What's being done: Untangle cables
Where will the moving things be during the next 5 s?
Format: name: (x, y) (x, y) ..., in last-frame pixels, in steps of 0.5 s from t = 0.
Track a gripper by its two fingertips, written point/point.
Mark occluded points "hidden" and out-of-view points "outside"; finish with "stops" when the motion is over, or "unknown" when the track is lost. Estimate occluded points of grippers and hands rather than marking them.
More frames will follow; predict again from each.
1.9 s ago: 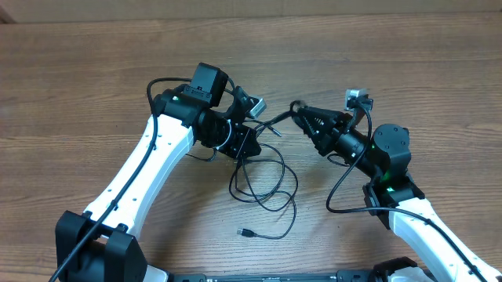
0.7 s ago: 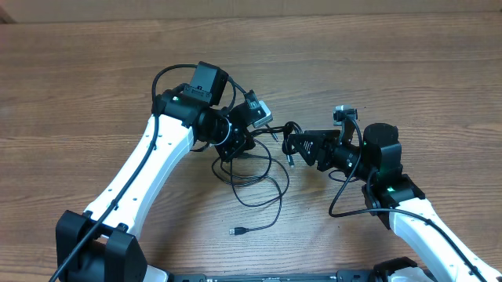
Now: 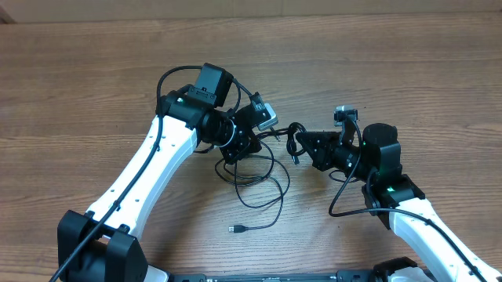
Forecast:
robot's left gripper: (259, 149)/(259, 149) (251, 142)/(251, 143) (250, 140)/(251, 141) (251, 140)/(251, 140) (253, 141)/(253, 141) (253, 141)/(253, 141) (247, 141)/(247, 141) (247, 140)/(247, 141) (251, 143)/(251, 143) (256, 145)/(256, 145) (257, 146)/(258, 146)
robot's right gripper: (300, 136)/(300, 136) (296, 124)/(296, 124) (296, 114)/(296, 114) (297, 105)/(298, 105) (300, 102)/(300, 102) (300, 102)/(300, 102) (302, 102)/(302, 102) (317, 109)/(317, 109) (321, 135)/(322, 136) (322, 141)/(322, 141) (323, 150)/(327, 154)

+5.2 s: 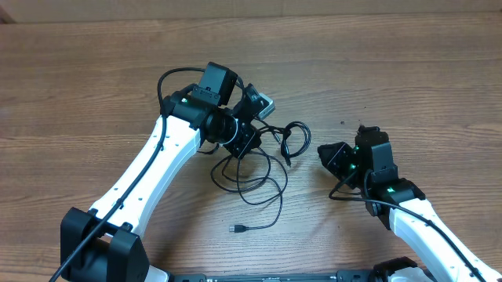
long black cable: (258, 154) (259, 152) (252, 149) (253, 153) (260, 154) (262, 151) (263, 138) (265, 134) (267, 135) (269, 139) (267, 150)
short thin black cable: (265, 163) (265, 161) (261, 160) (259, 163) (263, 163) (264, 162) (267, 155) (269, 154) (271, 154) (272, 157) (271, 164)
robot's left gripper: (258, 143)/(259, 143) (260, 139)/(260, 139) (252, 136)/(252, 136) (254, 146)/(254, 146) (264, 145)/(264, 145) (266, 145)/(266, 145) (266, 147)/(266, 147) (265, 149)/(265, 149) (264, 154)/(264, 155) (263, 158)/(263, 158) (261, 159)/(261, 160)
robot's right gripper: (321, 151)/(326, 155) (316, 148)/(332, 159) (312, 148)/(332, 160) (300, 140)/(325, 135) (304, 143)/(315, 139) (308, 138)/(308, 138) (304, 104)/(304, 104) (306, 95)/(306, 95) (309, 92)/(309, 92) (322, 82)/(322, 82) (312, 108)/(326, 129)

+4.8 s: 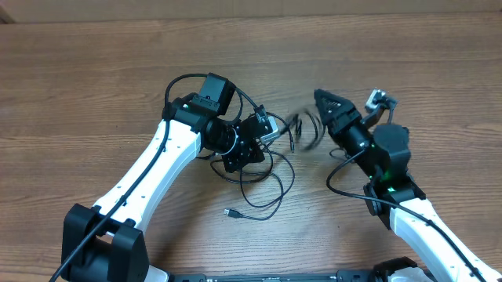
black cable with silver USB plug: (255, 166) (255, 168) (245, 164) (240, 162) stops
long black cable: (268, 147) (264, 155) (247, 147) (241, 144) (239, 142) stops
short thin black cable: (272, 162) (269, 166) (260, 162) (256, 161) stops
robot's left gripper: (262, 159)/(262, 159) (259, 154)/(259, 154) (236, 136)/(238, 137) (223, 125)/(253, 142) (197, 103)/(230, 112) (180, 102)/(214, 107) stops
robot's right gripper: (317, 94)/(324, 107) (309, 121)/(325, 143) (298, 131)/(314, 151) (296, 133)/(311, 153) (287, 129)/(301, 144) (260, 135)/(275, 149) (241, 139)/(257, 151) (235, 136)/(249, 145) (229, 132)/(239, 139) (229, 140)/(235, 144) (223, 143)/(223, 143)

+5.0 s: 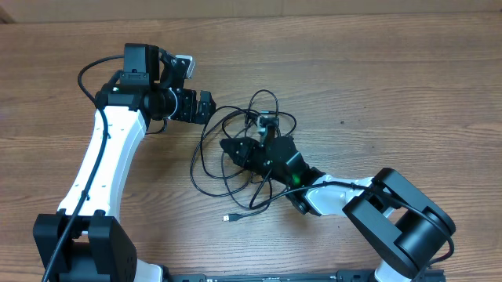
short thin black cable: (253, 160) (249, 156) (257, 143) (318, 146) (373, 133) (404, 114) (408, 85) (403, 31) (408, 35) (422, 55) (442, 89)
robot's right gripper: (223, 143)/(223, 143) (215, 138)/(215, 138) (231, 123)/(231, 123) (309, 110)/(309, 110) (414, 87)/(414, 87) (445, 60)/(445, 60) outside outside outside outside outside

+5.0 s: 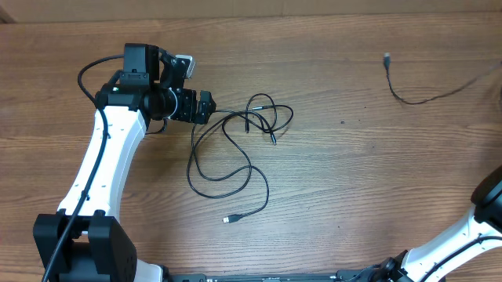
short thin black cable: (442, 89) (440, 104) (441, 116) (444, 124) (444, 125) (444, 125) (444, 125) (444, 125) stops
robot's right gripper: outside (495, 49)/(496, 83) (481, 67)/(481, 101) outside (487, 97)/outside (460, 122)/(492, 148) (435, 143)/(466, 166) (431, 140)/(463, 160) (437, 122)/(470, 140) (446, 101)/(478, 117) (446, 101)/(479, 117)

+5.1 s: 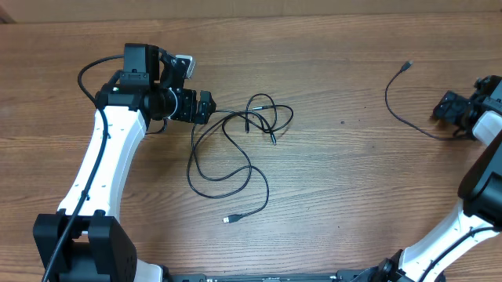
short thin black cable: (443, 121) (443, 121) (443, 121) (443, 121) (443, 121) (444, 119) (447, 109) (452, 101) (460, 92) (463, 84) (463, 84)
robot's right gripper: (444, 105)/(476, 121) (433, 97)/(469, 111) (418, 117)/(454, 132) (413, 144)/(448, 160) (418, 142)/(453, 158) (419, 132)/(453, 148) (422, 119)/(455, 135) (454, 119)/(485, 138) (470, 107)/(500, 128) (477, 98)/outside (474, 94)/outside

